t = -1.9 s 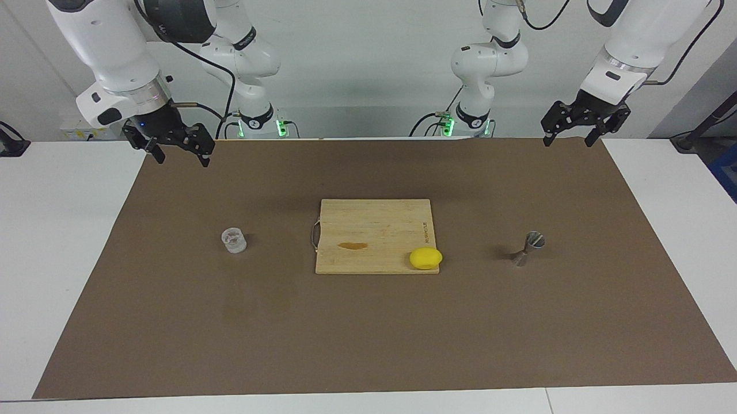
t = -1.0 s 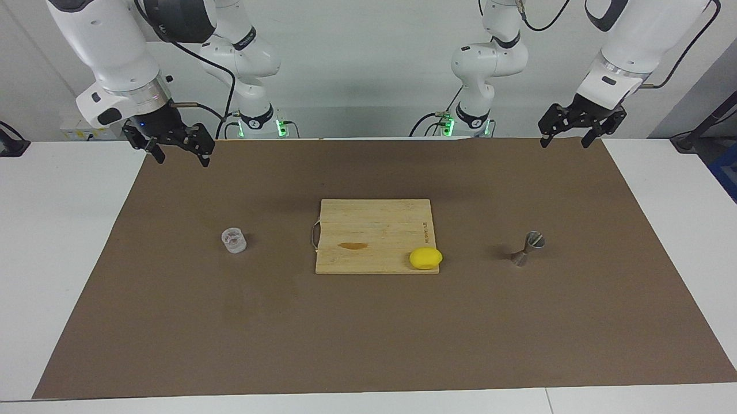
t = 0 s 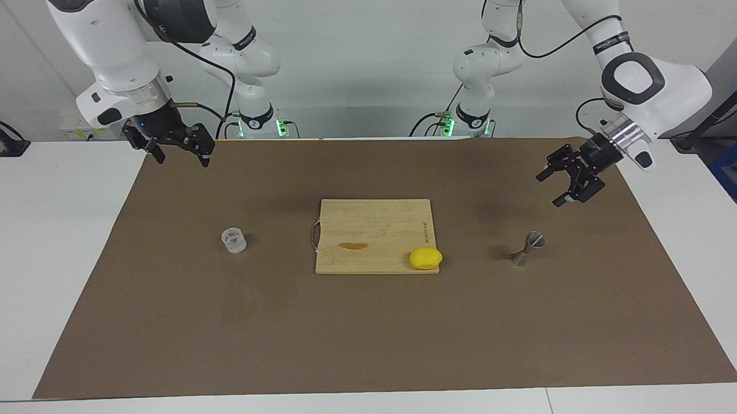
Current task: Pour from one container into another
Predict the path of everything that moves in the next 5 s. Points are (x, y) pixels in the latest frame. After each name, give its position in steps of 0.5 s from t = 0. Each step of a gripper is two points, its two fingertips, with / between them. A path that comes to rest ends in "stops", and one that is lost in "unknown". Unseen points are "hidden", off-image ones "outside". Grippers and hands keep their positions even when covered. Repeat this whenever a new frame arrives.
metal jigger: (529, 248) (529, 248) (529, 248) (529, 248) (529, 248) (529, 248) (529, 248) (529, 249) (529, 250) (517, 251) (472, 246)
robot's left gripper: (557, 203)/(540, 181) (563, 220)/(534, 197) (559, 236)/(530, 215) (558, 244)/(528, 225) (552, 247)/(522, 228) (548, 249)/(521, 232) (546, 250)/(521, 235) (546, 250)/(523, 236) (544, 250)/(527, 239) (539, 251)/(521, 240) (493, 249)/(477, 234)

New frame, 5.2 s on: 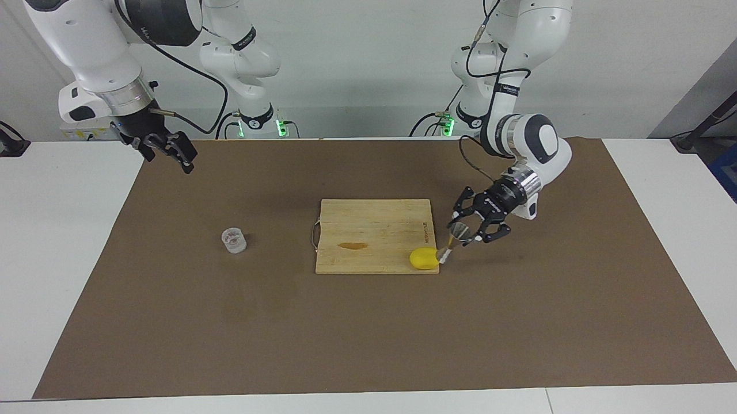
metal jigger: (453, 243) (396, 231) (366, 230) (348, 235) stops
robot's left gripper: (467, 244)/(452, 228) (401, 228)/(389, 212) (366, 233)/(356, 218) (351, 235)/(342, 220) (348, 234)/(339, 220) (350, 237)/(341, 222) (357, 241)/(341, 215) (378, 237)/(357, 211) (426, 239)/(407, 220) (477, 243)/(477, 229) (525, 241)/(541, 226)
robot's right gripper: (152, 159)/(188, 169) (158, 162)/(182, 182) (172, 176)/(182, 202) (181, 197)/(188, 224) (192, 219)/(199, 246) (210, 234)/(216, 260) (224, 236)/(230, 261) (233, 235)/(238, 260) (236, 235)/(240, 258) (238, 236)/(242, 256) (239, 237)/(242, 252)

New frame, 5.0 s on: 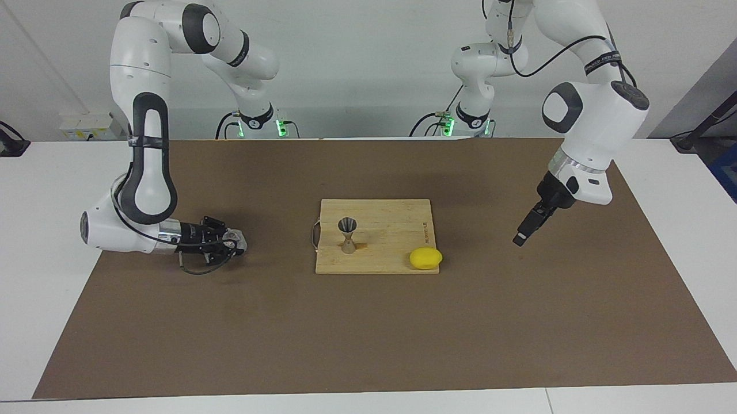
small clear glass: (235, 240) (238, 238) (242, 238) (275, 232) (311, 227) (330, 223) stops
robot's left gripper: (521, 242)/(536, 228) (543, 214)/(576, 207) (539, 170)/(576, 167) (548, 149)/(585, 145) (549, 146)/(586, 143) stops
robot's right gripper: (239, 236)/(242, 252) (240, 232)/(242, 247) (245, 232)/(246, 248) (279, 225)/(280, 241) (318, 221)/(318, 238) (334, 217)/(336, 233) stops

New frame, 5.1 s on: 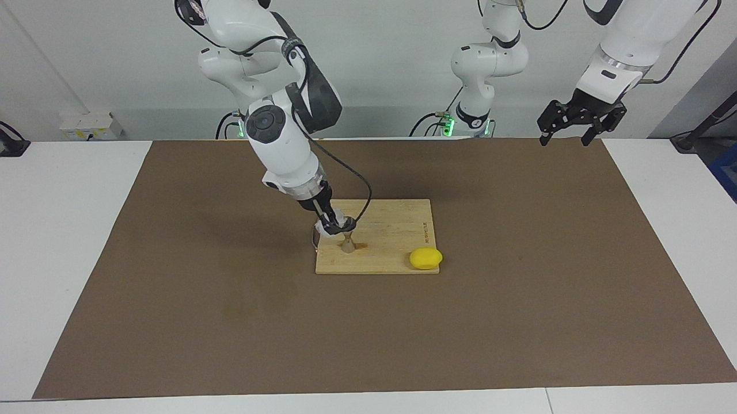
small clear glass: (328, 227) (327, 224) (293, 234) (255, 240) (239, 243) stops
robot's right gripper: (332, 217)/(337, 231) (325, 219)/(329, 235) (295, 229)/(296, 245) (260, 234)/(258, 250) (244, 237)/(242, 252) (243, 235)/(241, 252) (216, 235)/(211, 261) (194, 233)/(196, 256) (218, 228)/(241, 242) (219, 210)/(253, 212) (182, 162)/(222, 164)

